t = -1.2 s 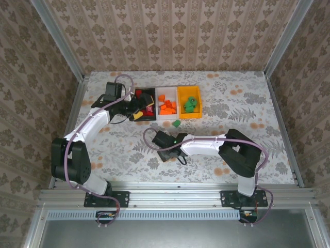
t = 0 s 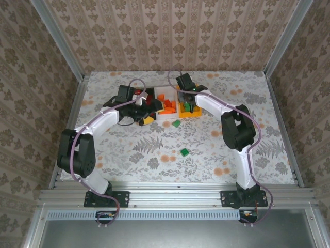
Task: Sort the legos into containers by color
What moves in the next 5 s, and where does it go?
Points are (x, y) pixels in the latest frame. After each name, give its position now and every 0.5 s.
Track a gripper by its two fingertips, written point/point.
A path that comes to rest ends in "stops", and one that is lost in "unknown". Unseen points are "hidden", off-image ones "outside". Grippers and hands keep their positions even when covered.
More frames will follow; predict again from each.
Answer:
green square lego brick: (185, 152) hidden hidden hidden hidden hidden hidden (183, 99) stops
robot's right gripper: (183, 96)/(191, 95) (184, 100)/(196, 98) (182, 150)/(195, 144) (181, 156)/(190, 151) (179, 144)/(183, 142) (185, 95)/(189, 95) (184, 98)/(195, 98) (171, 122)/(185, 123) (170, 122)/(182, 123) (172, 123)/(181, 123) (173, 121)/(180, 122)

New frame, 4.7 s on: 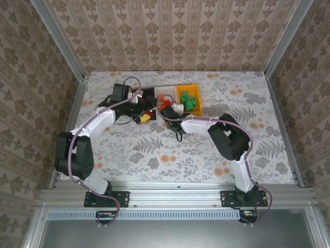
robot's left gripper: (150, 117)/(160, 107) (150, 117)/(160, 107) (150, 117)/(160, 107) (150, 117)/(160, 107) (150, 117)/(160, 107) (150, 117)/(160, 107) (130, 102)/(145, 98) (105, 115)/(125, 112) (97, 122)/(115, 121) (100, 116)/(118, 117) (100, 116)/(118, 117)
robot's right gripper: (173, 122)/(180, 122) (173, 122)/(179, 122) (175, 124)/(181, 124) (179, 115)/(185, 115) (187, 93)/(193, 94) (184, 93)/(194, 93) (190, 100)/(209, 97) (208, 107)/(228, 107) (210, 113)/(228, 107) (218, 108)/(237, 106) (218, 120)/(236, 118)

